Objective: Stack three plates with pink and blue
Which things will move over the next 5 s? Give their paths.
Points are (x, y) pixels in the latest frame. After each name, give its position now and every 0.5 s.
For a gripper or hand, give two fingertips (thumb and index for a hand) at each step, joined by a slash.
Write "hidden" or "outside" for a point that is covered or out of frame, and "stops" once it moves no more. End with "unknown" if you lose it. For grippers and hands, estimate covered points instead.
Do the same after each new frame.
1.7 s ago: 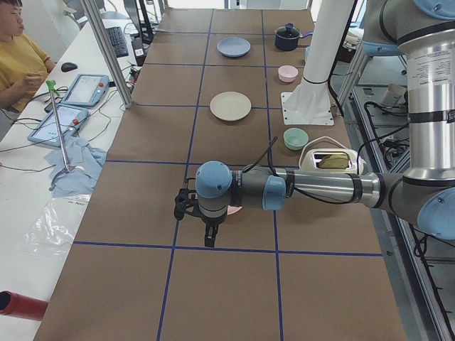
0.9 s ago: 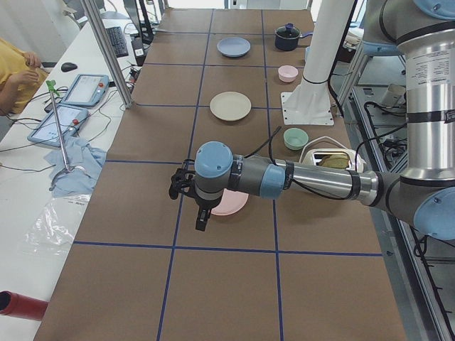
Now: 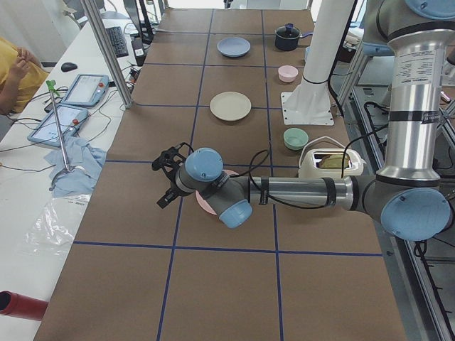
pink plate: (222, 193) (222, 193) (222, 190) (223, 188) (223, 171) (223, 142) (223, 113) (225, 105) (228, 104) stops
left gripper: (160, 207)/(163, 203) (192, 215)/(195, 212) (204, 217)/(207, 214) (213, 218)/(216, 215) (217, 200)/(220, 197) (218, 168)/(221, 165) (219, 136)/(222, 133) (217, 127)/(219, 125) (214, 129)/(216, 126) (210, 130)/(212, 128) (209, 131)/(212, 129)
right gripper: (226, 9)/(228, 9) (227, 10)/(229, 10) (227, 10)/(230, 10) (227, 10)/(230, 10) (227, 10)/(230, 10) (227, 10)/(230, 10) (227, 11)/(230, 11) (227, 13)/(229, 13) (227, 16)/(229, 16) (227, 19)/(229, 19) (227, 26)/(229, 26)
human hand on the left: (23, 60)/(28, 63) (23, 60)/(29, 64) (21, 58)/(27, 61) (18, 56)/(24, 58) (17, 55)/(23, 58) (17, 56)/(24, 59) (18, 57)/(24, 61) (16, 57)/(23, 60) (14, 57)/(21, 59) stops
human hand on the right: (23, 56)/(28, 60) (20, 56)/(18, 58) (18, 54)/(15, 56) (17, 52)/(12, 53) (17, 52)/(11, 52) (18, 53)/(13, 53) (18, 54)/(14, 54) stops

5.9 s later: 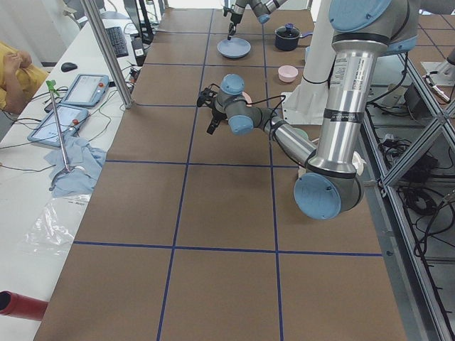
blue plate: (234, 48) (223, 56) (212, 64) (210, 75) (220, 88) (229, 101) stops
left gripper: (209, 134)/(211, 131) (190, 154)/(190, 150) (171, 174)/(169, 169) (161, 190)/(157, 184) (163, 199)/(159, 193) (165, 208)/(160, 202) (176, 237)/(173, 232) (187, 265)/(187, 260) (194, 263)/(195, 259) (198, 261)/(200, 257) (198, 260)/(200, 256)
right gripper: (228, 39)/(230, 39) (220, 47)/(221, 47) (211, 54)/(213, 54) (209, 62)/(211, 62) (217, 71)/(219, 71) (224, 80)/(226, 80) (216, 54)/(218, 54) (209, 25)/(211, 25) (225, 15)/(227, 15) (235, 10)/(237, 10) outside

